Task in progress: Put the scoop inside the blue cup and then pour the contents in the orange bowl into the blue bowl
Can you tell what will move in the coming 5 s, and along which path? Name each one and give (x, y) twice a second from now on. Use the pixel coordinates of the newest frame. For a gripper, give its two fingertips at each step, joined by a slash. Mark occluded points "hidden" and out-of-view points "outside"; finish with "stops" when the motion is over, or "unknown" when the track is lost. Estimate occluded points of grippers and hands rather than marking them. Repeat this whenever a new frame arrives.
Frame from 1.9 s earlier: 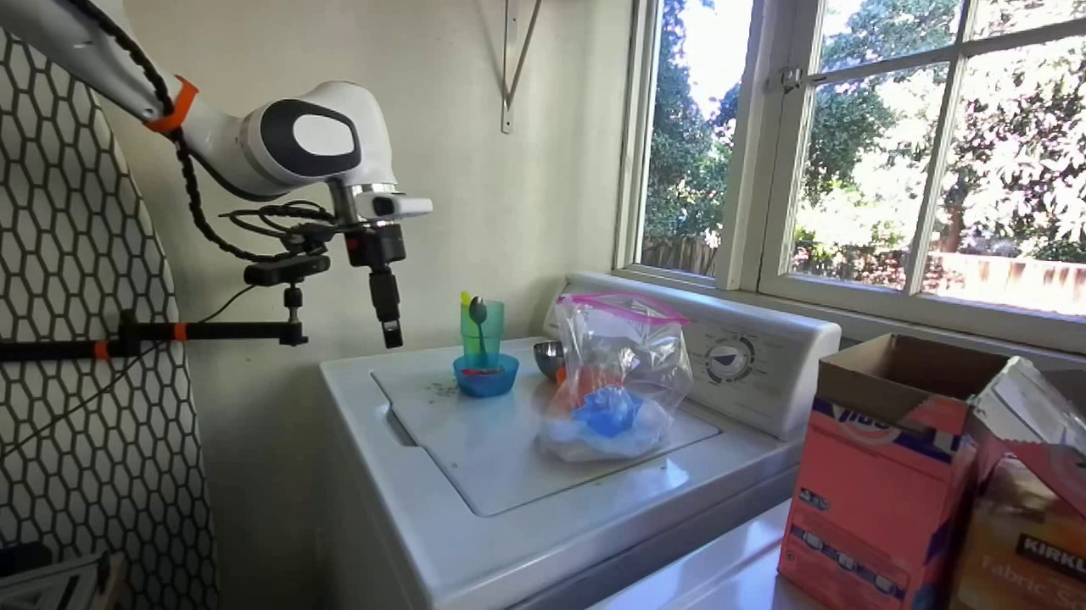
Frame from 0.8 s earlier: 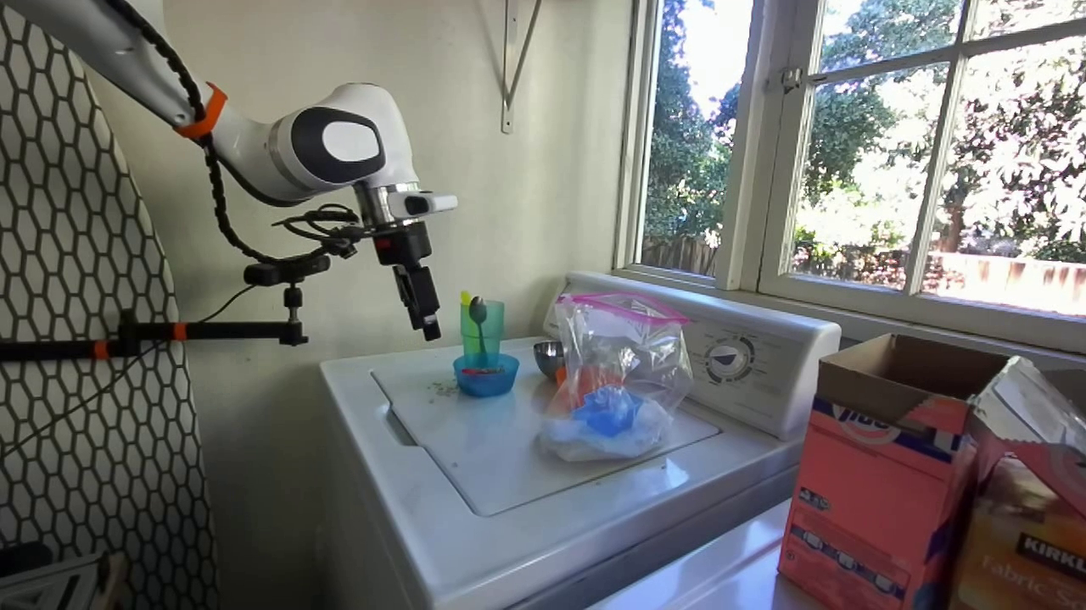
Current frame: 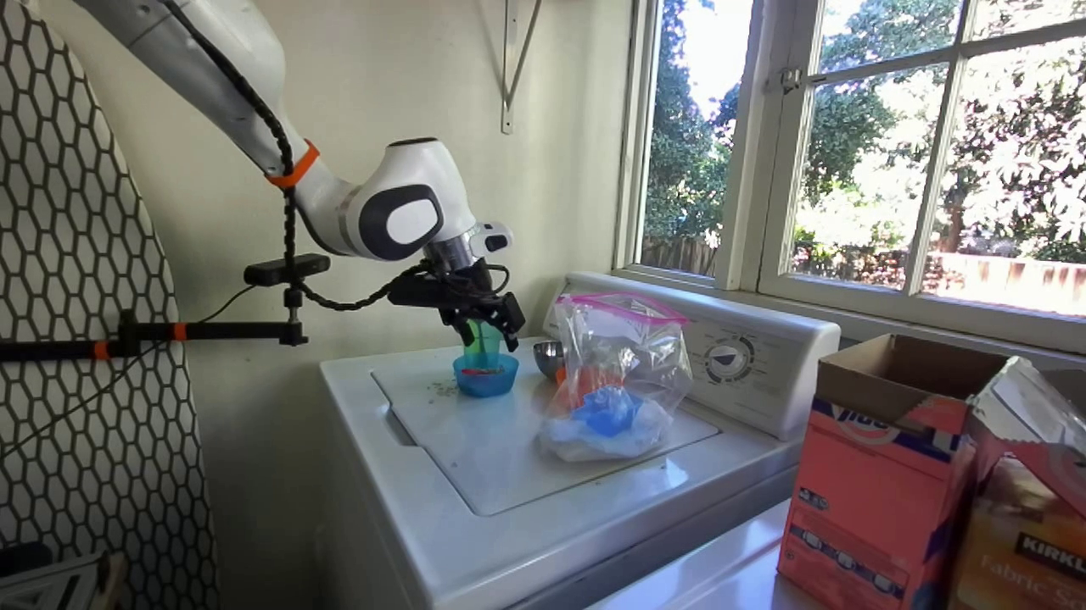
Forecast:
red scoop: (480, 371) (480, 371) (480, 371) (480, 371) (480, 371) (480, 371) (480, 372) (480, 368) (480, 357) (492, 339) (495, 337)
gripper: (513, 348)/(472, 344) (497, 326)/(453, 323) (522, 320)/(475, 318) (506, 345)/(455, 343) (501, 356)/(448, 357) (499, 370)/(447, 371) (489, 378)/(465, 379) (490, 378)/(476, 379) (490, 361)/(476, 362) (508, 335)/(494, 340) (511, 333)/(498, 339)

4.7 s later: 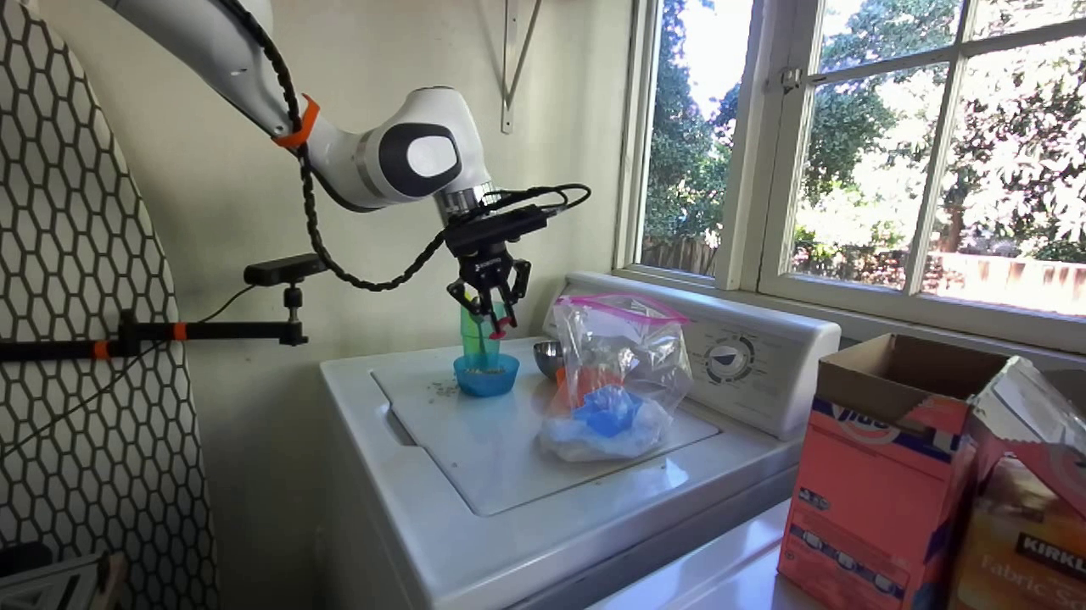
red scoop: (499, 330) (495, 340) (492, 342) (487, 338) (482, 334) (495, 327) (508, 284) (504, 261) (494, 265) (496, 282) (491, 305)
gripper: (513, 327)/(500, 332) (510, 338)/(497, 344) (506, 338)/(494, 344) (506, 326)/(496, 333) (499, 311)/(493, 319) (507, 309)/(502, 317) (526, 262)/(520, 272) (512, 239)/(507, 249) (505, 242)/(503, 251) (510, 253)/(509, 260) (500, 285)/(500, 291)

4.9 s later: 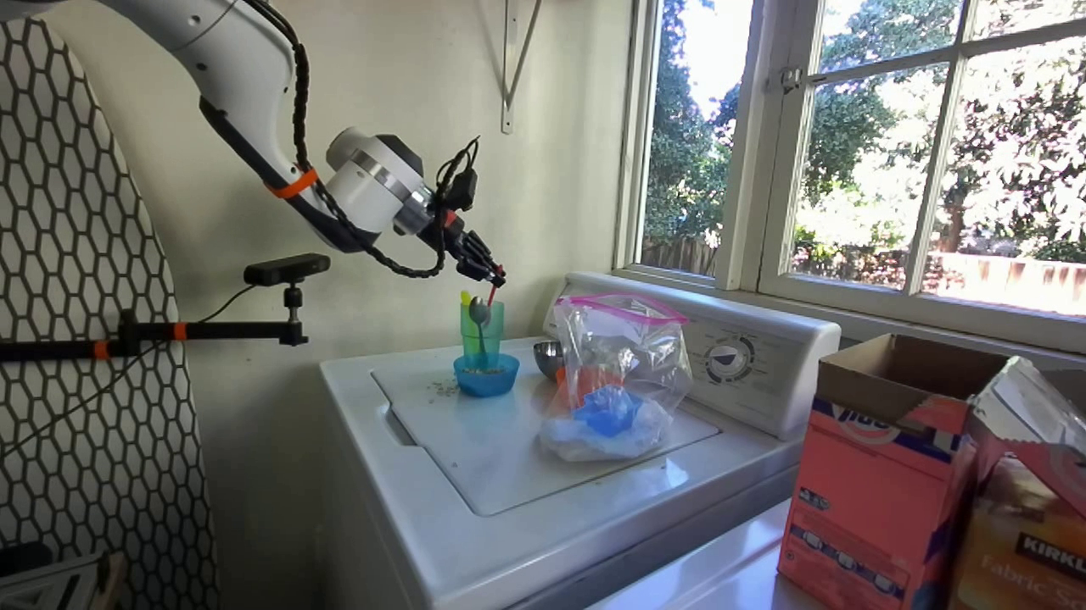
red scoop: (490, 298) (494, 322) stops
orange bowl: (587, 385) (587, 385) (587, 385) (587, 385) (587, 385) (587, 385) (587, 385) (587, 385) (594, 376) (557, 336) (482, 313)
gripper: (503, 277)/(503, 283) (495, 293)/(495, 302) (516, 249)/(507, 272) (552, 296)/(526, 324) (582, 355)/(543, 384) (591, 362)/(545, 382) (584, 367)/(539, 379) (574, 384)/(552, 389) (564, 378)/(562, 378) (528, 336)/(526, 336) (453, 316)/(451, 316)

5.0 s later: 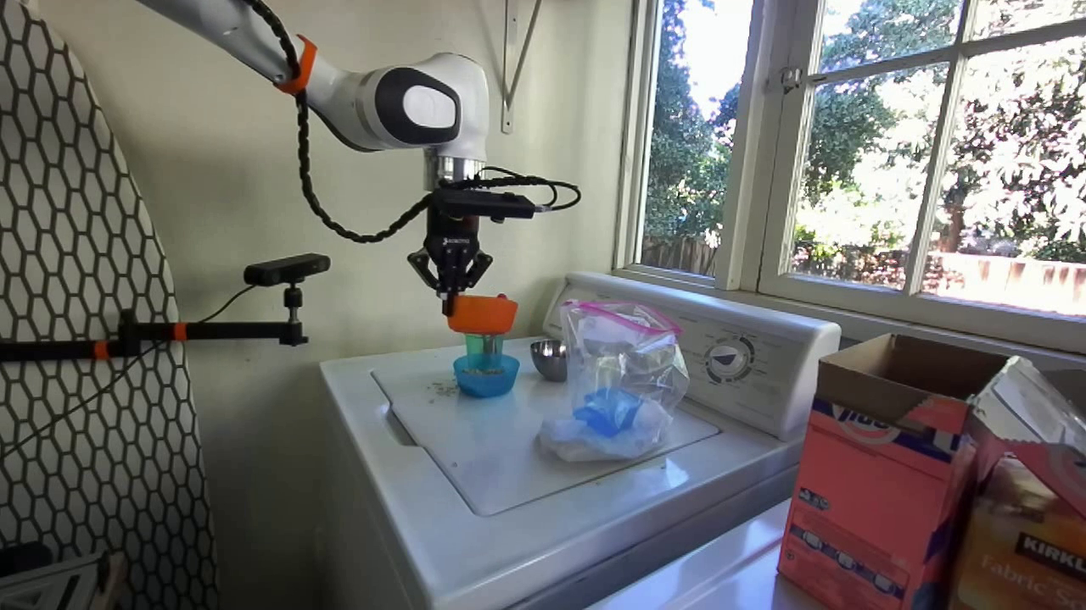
orange bowl: (482, 313) (472, 320) (458, 317) (465, 318) (478, 321) (487, 316) (481, 306) (489, 311) (495, 314) (501, 318) (502, 327)
gripper: (453, 316)/(451, 316) (443, 322)/(441, 322) (437, 320)/(435, 320) (445, 320)/(443, 321) (466, 324)/(465, 324) (481, 314)/(480, 314) (471, 299)/(470, 298) (479, 302)/(478, 301) (493, 307)/(492, 306) (495, 308)/(494, 307) (495, 320)/(495, 319)

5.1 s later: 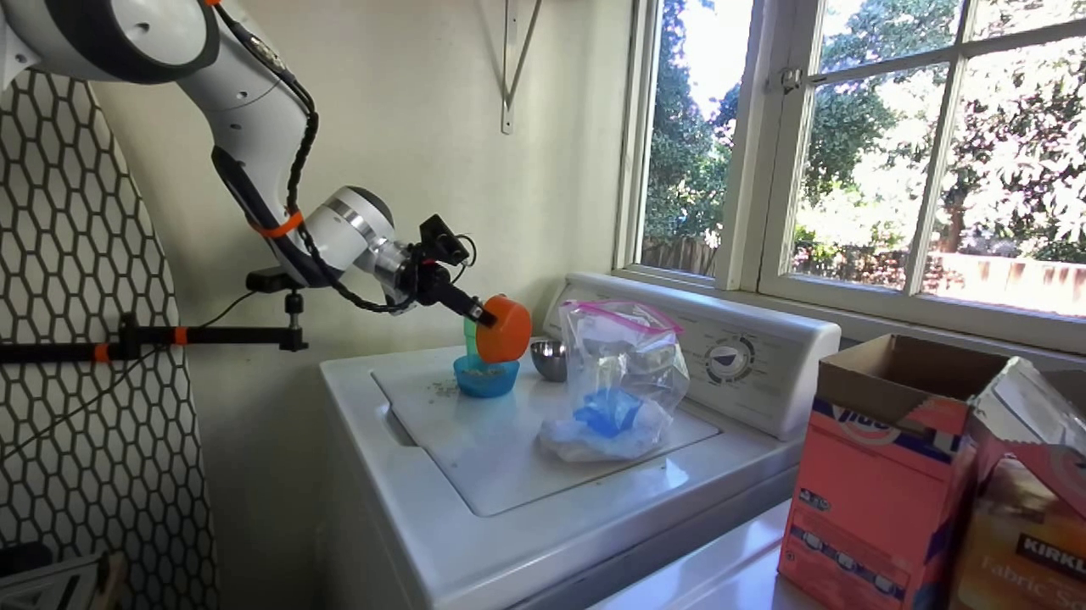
orange bowl: (502, 329) (501, 333) (504, 326) (502, 329) (506, 329) (512, 330) (512, 331) (509, 330) (504, 317) (502, 308) (507, 305)
gripper: (495, 321)/(495, 320) (492, 326)/(491, 325) (498, 318)/(497, 317) (490, 320)/(490, 319) (493, 320)/(492, 319) (504, 323)/(503, 322) (502, 320)/(502, 320) (496, 327)/(495, 326) (491, 306)/(490, 305) (493, 283)/(492, 282) (503, 278)/(502, 277)

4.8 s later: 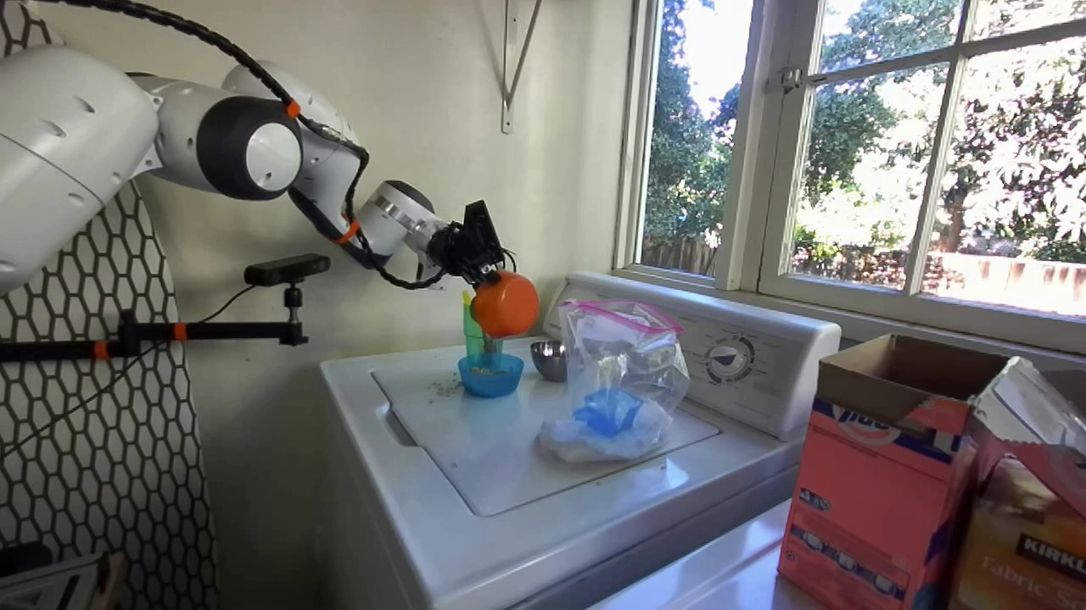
orange bowl: (506, 305) (509, 304) (511, 299) (511, 297) (510, 297) (506, 295) (509, 295) (511, 300) (511, 308) (512, 315) (533, 310)
gripper: (499, 280)/(498, 279) (506, 276)/(506, 275) (505, 271)/(504, 269) (506, 270)/(505, 268) (506, 267)/(506, 266) (502, 267)/(502, 265) (505, 265)/(505, 263) (509, 264)/(508, 262) (510, 266)/(510, 265) (508, 291)/(508, 289) (527, 290)/(527, 289)

